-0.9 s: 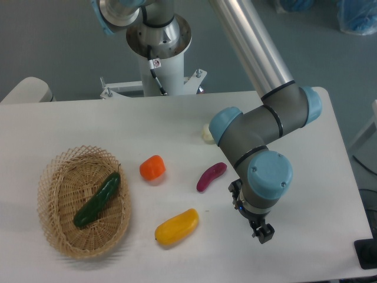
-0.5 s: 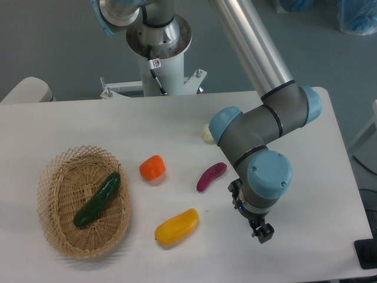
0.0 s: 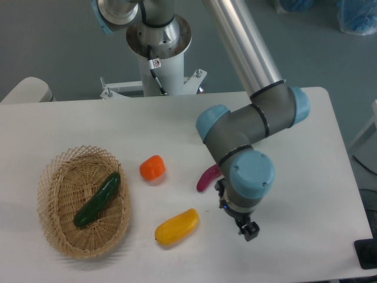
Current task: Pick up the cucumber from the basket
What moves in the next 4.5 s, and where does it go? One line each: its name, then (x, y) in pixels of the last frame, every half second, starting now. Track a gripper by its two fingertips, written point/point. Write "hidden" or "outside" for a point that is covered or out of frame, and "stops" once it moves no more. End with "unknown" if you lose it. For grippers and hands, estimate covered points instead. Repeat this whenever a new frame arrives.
green cucumber: (98, 200) (98, 200) (98, 200) (98, 200) (98, 200) (98, 201) (96, 206) (120, 210) (173, 217) (216, 224)
gripper: (243, 232)/(225, 202) (208, 225)/(188, 197) (146, 213)/(126, 187) (117, 206)/(95, 183) (117, 203)/(96, 182) (114, 199)/(101, 187) (108, 202)/(103, 197) (126, 204)/(121, 199) (187, 209)/(182, 203) (231, 221)/(226, 215)

